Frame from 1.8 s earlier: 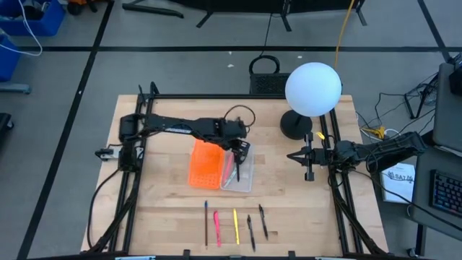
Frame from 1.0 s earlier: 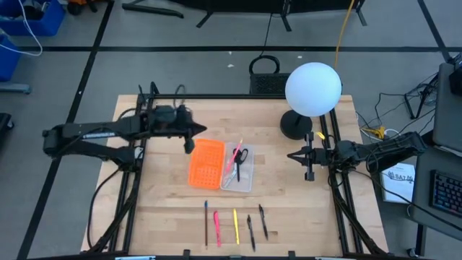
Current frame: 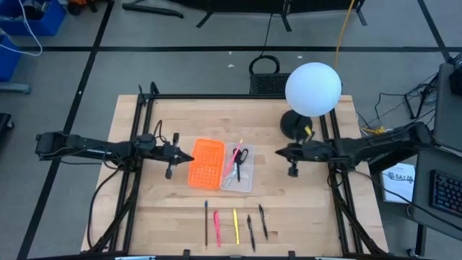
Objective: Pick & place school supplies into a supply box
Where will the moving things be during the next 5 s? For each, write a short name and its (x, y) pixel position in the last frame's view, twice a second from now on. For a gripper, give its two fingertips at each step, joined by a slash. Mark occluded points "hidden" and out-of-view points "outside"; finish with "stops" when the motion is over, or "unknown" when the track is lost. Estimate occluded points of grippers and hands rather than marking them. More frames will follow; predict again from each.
robot's left gripper: (195, 159)/(195, 159) (188, 158)/(188, 158) (186, 150)/(186, 151) stops
robot's right gripper: (273, 150)/(273, 150) (257, 150)/(257, 150) (241, 148)/(241, 148) (231, 156)/(229, 152) (230, 162)/(227, 159) (231, 161)/(228, 158) (231, 162)/(228, 159) (231, 162)/(229, 161) (230, 158)/(230, 158) (229, 162)/(228, 162) (228, 168)/(227, 168)

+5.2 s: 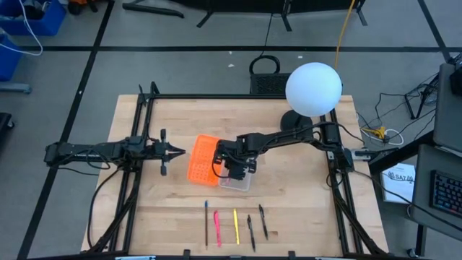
robot's right gripper: (227, 170)/(226, 169) (229, 170)/(228, 169) (229, 170)/(226, 169) (228, 154)/(226, 153) (244, 150)/(244, 150) (255, 198)/(255, 198) (262, 210)/(262, 210) (261, 224)/(268, 220) (258, 226)/(267, 223) (267, 226)/(271, 224) (266, 220)/(267, 219)

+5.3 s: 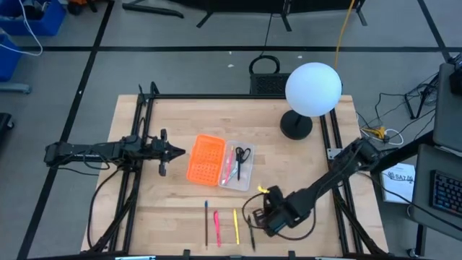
black pen: (264, 216) (246, 176) (234, 161) stops
robot's left gripper: (186, 151)/(186, 153) (185, 149)/(185, 150) (185, 148)/(185, 149) (185, 148)/(185, 149) (185, 148)/(185, 149) (185, 148)/(185, 149) (185, 151)/(185, 153) (185, 150)/(185, 152) (186, 151)/(186, 152) (185, 144)/(185, 145) (180, 130)/(180, 130)
robot's right gripper: (265, 207)/(266, 207) (240, 174)/(241, 174) (227, 169)/(228, 169) (227, 165)/(228, 165) (233, 165)/(234, 165) (231, 164)/(235, 164) (233, 149)/(236, 144) (258, 149)/(258, 149) (277, 159)/(277, 159) (281, 162)/(281, 162) (282, 162)/(282, 162)

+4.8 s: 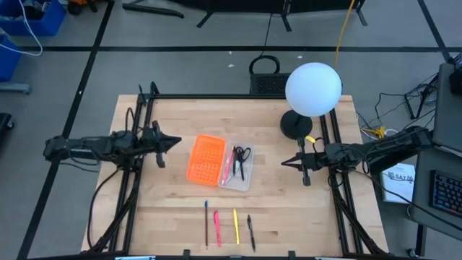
robot's left gripper: (182, 139)/(182, 139) (184, 128)/(184, 128) (203, 149)/(203, 149) (198, 187)/(198, 187) (204, 203)/(205, 203) (202, 202)/(211, 205) (203, 200)/(210, 203) (201, 204)/(208, 207) (202, 203)/(209, 206) (203, 201)/(210, 204) (203, 197)/(210, 201)
robot's right gripper: (281, 162)/(281, 162) (287, 163)/(287, 163) stops

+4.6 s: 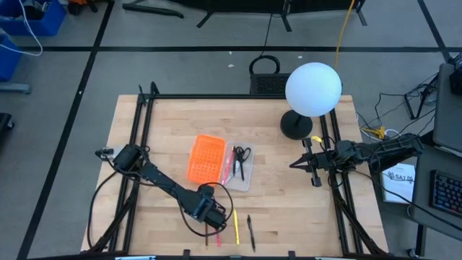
brown pencil with blue eraser: (206, 224) (206, 224) (206, 224) (206, 224) (206, 222) (205, 217) (214, 197) (229, 170) (232, 161) (229, 159) (227, 160)
robot's left gripper: (203, 200)/(209, 204) (204, 195)/(211, 198) (202, 199)/(209, 202) (201, 204)/(208, 207) (202, 205)/(207, 208) (207, 206)/(208, 206) (223, 177)/(223, 178) (237, 150)/(238, 150) (240, 145)/(241, 145) (236, 145)/(237, 145) (232, 146)/(233, 146)

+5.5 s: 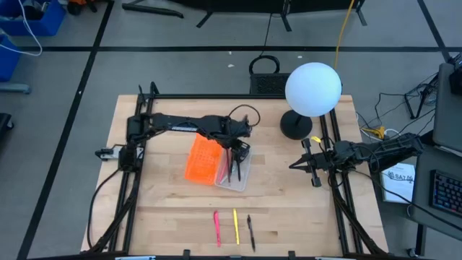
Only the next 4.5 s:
clear supply box with orange lid: (219, 162) (218, 163) (218, 164) (218, 165) (224, 170) stops
brown pencil with blue eraser: (228, 161) (228, 162) (229, 162) (229, 163) (233, 170) stops
robot's left gripper: (231, 143)/(237, 147) (222, 127)/(222, 128) (216, 129)/(217, 129) (210, 138)/(210, 138) (211, 139)/(211, 139) (217, 137)/(217, 137) (196, 142)/(196, 143) (188, 144)/(188, 144) (188, 148)/(188, 148) (187, 138)/(187, 139)
robot's right gripper: (290, 166)/(290, 166) (290, 165)/(290, 165) (290, 166)/(290, 166) (290, 166)/(290, 166) (290, 166)/(290, 166) (290, 166)/(290, 166) (290, 165)/(290, 165) (291, 163)/(291, 163) (284, 160)/(284, 160) (263, 167)/(263, 167)

